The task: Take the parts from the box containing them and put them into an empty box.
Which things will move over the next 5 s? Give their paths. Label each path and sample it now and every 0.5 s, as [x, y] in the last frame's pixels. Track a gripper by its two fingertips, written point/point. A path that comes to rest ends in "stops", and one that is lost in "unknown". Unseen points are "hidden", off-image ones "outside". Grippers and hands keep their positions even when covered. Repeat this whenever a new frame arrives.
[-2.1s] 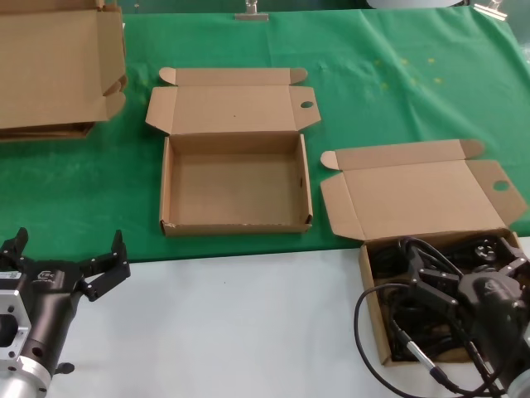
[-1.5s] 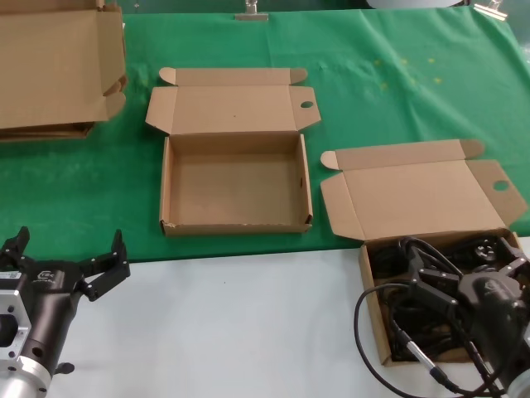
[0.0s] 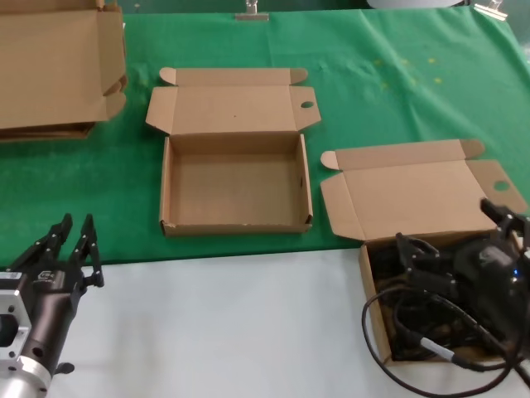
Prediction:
black coiled power cable: [463, 284] [463, 284] [463, 284] [463, 284] [463, 284] [463, 284] [462, 285] [461, 287] [458, 281] [455, 262] [431, 201]
robot's right gripper: [406, 233]/[488, 200] [393, 230]/[449, 158] [429, 279]/[430, 184] [492, 287]/[462, 190] [522, 298]/[490, 209] [509, 321]/[481, 237] [489, 322]/[466, 247] [474, 312]/[460, 264] [466, 292]/[460, 272] [467, 255]/[465, 245] [437, 197]/[435, 186]

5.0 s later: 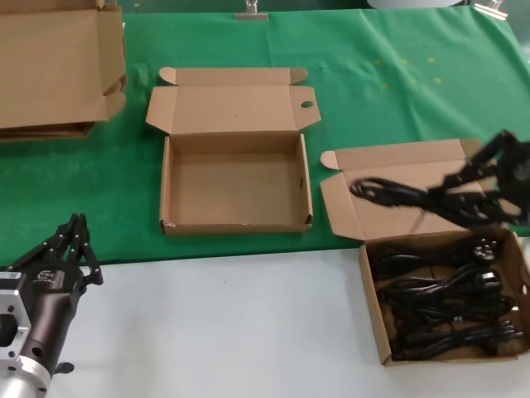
black coiled power cable: [431, 201] [333, 149] [245, 148] [238, 165] [231, 182] [225, 195] stops
robot's left gripper: [84, 234]/[93, 234] [84, 234]/[93, 234] [84, 234]/[93, 234] [84, 234]/[93, 234] [84, 234]/[93, 234] [84, 234]/[93, 234] [84, 234]/[93, 234] [84, 234]/[93, 234] [84, 234]/[93, 234] [81, 234]/[95, 235] [69, 235]/[106, 237]
robot's right gripper: [437, 197]/[435, 186] [339, 143]/[339, 132] [254, 144]/[253, 134] [229, 152]/[228, 144] [232, 170]/[230, 159] [242, 137]/[243, 95] [318, 86]/[338, 13] [397, 105]/[448, 16] [428, 107]/[492, 17] [411, 122]/[480, 41] [397, 145]/[472, 80]

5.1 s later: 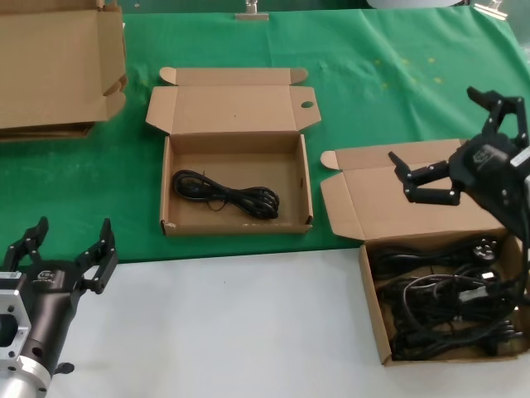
robot's left gripper: [65, 236]/[109, 238] [49, 240]/[120, 243] [40, 244]/[126, 247] stops
robot's right gripper: [395, 150]/[472, 88] [394, 177]/[475, 131] [402, 207]/[486, 179] [416, 240]/[501, 228] stops

